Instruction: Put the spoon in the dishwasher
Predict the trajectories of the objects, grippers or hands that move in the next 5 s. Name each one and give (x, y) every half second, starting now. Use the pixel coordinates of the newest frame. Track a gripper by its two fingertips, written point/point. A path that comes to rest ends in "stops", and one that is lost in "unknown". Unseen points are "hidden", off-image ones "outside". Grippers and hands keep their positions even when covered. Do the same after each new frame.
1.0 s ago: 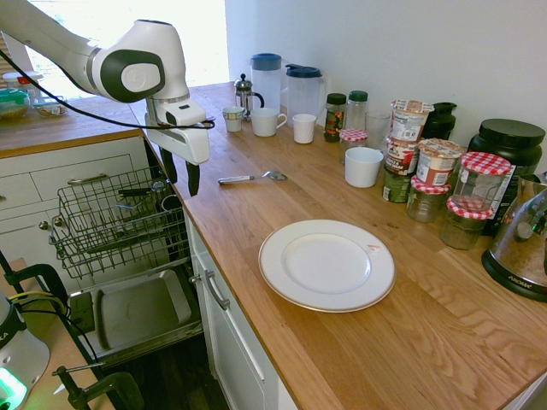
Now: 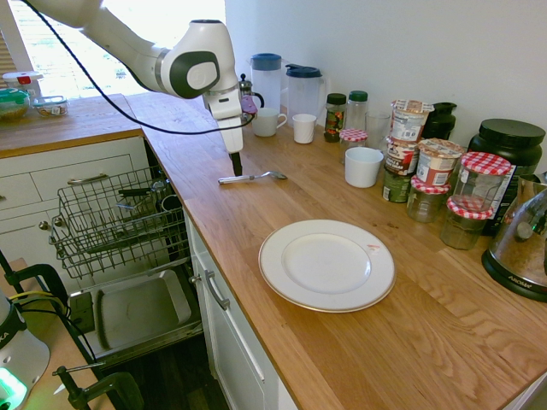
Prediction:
metal spoon with white handle: (253, 178) (253, 178) (253, 178) (253, 178) (250, 176) (224, 161) (169, 151) (124, 162) (111, 187) (110, 209) (116, 226)
gripper: (240, 174)/(237, 160) (259, 185)/(259, 171) (259, 184)/(260, 171) (259, 182)/(259, 173) (259, 178)/(259, 175) (233, 159)/(233, 158) (168, 146)/(167, 146) (124, 165)/(124, 165) (110, 192)/(110, 191) (113, 210)/(113, 209) (122, 229)/(122, 229)

